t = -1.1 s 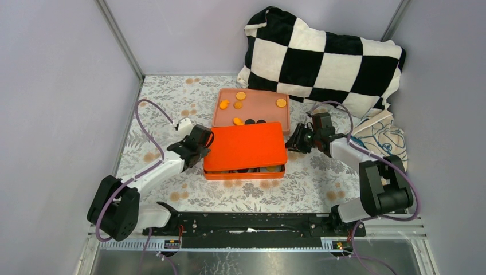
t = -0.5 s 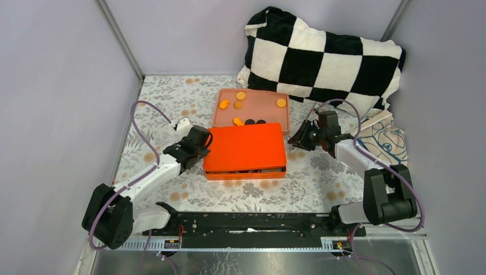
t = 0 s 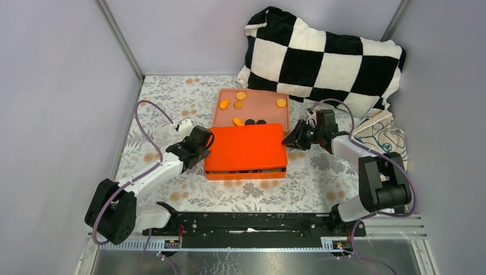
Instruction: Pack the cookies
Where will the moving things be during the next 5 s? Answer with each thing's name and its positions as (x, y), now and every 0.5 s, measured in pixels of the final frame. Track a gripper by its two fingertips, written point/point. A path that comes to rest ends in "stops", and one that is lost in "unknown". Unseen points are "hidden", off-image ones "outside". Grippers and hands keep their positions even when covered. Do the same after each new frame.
orange box lid: (246, 147) (246, 148) (248, 148) (248, 148) (245, 149) (241, 148) (236, 152) (235, 153) (238, 153) (244, 152) (250, 153)
robot's left gripper: (203, 151)/(203, 151) (203, 153)/(203, 153) (203, 153)/(203, 153) (204, 153)/(204, 153) (201, 153)/(201, 153) (200, 151)/(200, 151) (201, 156)/(201, 156) (178, 153)/(178, 153) (190, 159)/(190, 159) (197, 157)/(197, 157) (204, 157)/(204, 157)
robot's right gripper: (282, 142)/(286, 144) (279, 141)/(281, 143) (283, 142)/(286, 144) (283, 146)/(287, 148) (280, 145)/(282, 148) (279, 147)/(281, 148) (279, 154)/(281, 156) (285, 147)/(288, 149) (288, 151)/(291, 153) (280, 148)/(281, 150) (293, 133)/(295, 134)

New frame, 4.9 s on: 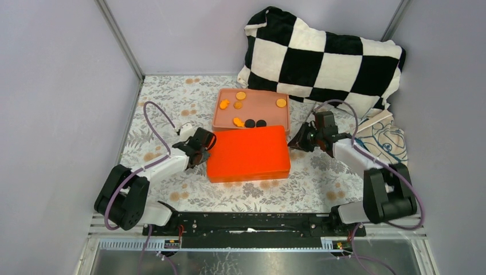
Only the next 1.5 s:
robot's left gripper: (202, 157)/(202, 157) (205, 157)/(205, 157) (207, 156)/(207, 156) (200, 141)/(200, 141)
robot's right gripper: (288, 145)/(290, 146) (290, 136)/(293, 137) (284, 154)/(287, 154) (284, 138)/(290, 138)

